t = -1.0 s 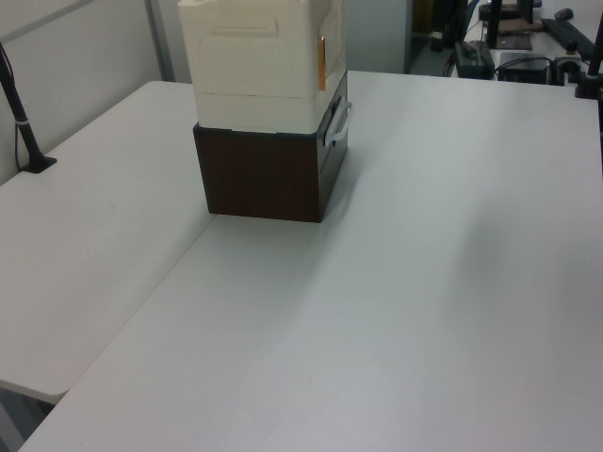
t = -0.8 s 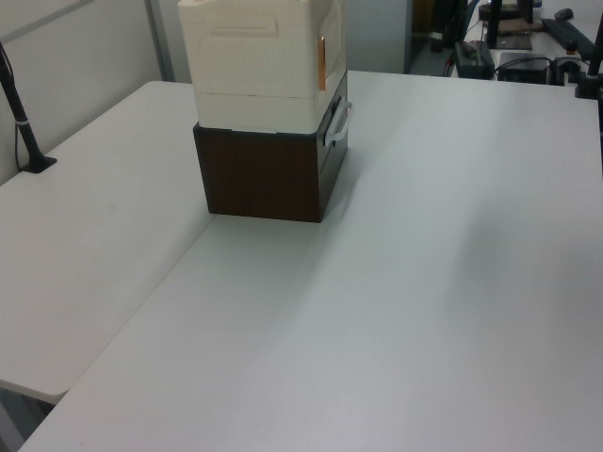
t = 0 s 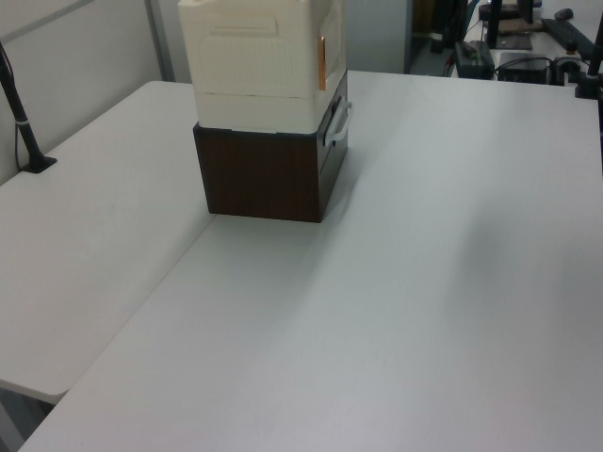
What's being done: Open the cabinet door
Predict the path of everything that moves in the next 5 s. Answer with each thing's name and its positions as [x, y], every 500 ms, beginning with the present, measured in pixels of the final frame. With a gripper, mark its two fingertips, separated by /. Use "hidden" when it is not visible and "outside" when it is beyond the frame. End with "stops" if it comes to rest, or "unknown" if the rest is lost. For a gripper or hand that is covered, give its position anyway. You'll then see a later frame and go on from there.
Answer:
cream cabinet door with copper handle: [331, 44] [331, 44] [331, 44] [331, 44] [331, 44] [331, 44] [328, 44] [327, 44] [328, 44] [341, 45] [367, 42]
gripper: [452, 38]/[438, 52] [451, 40]/[437, 54] [431, 38]/[417, 52] [393, 24]/[380, 37] [347, 37]/[339, 46] [333, 42]/[326, 50] [322, 48]/[317, 53] [319, 49]/[316, 52] [321, 50]/[318, 52] [348, 49]/[346, 52] [402, 41]/[400, 45]

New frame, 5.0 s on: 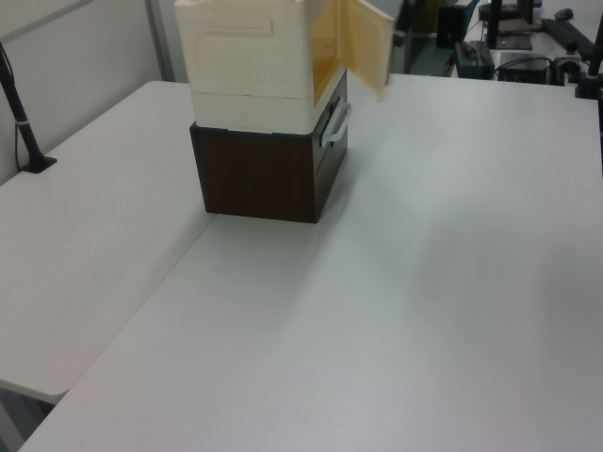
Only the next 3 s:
cream cabinet door with copper handle: [367, 42] [386, 37] [396, 33] stops
gripper: [402, 41]/[400, 45] [464, 6]/[450, 18] outside outside outside [476, 19]/[464, 31] [455, 41]/[442, 55]

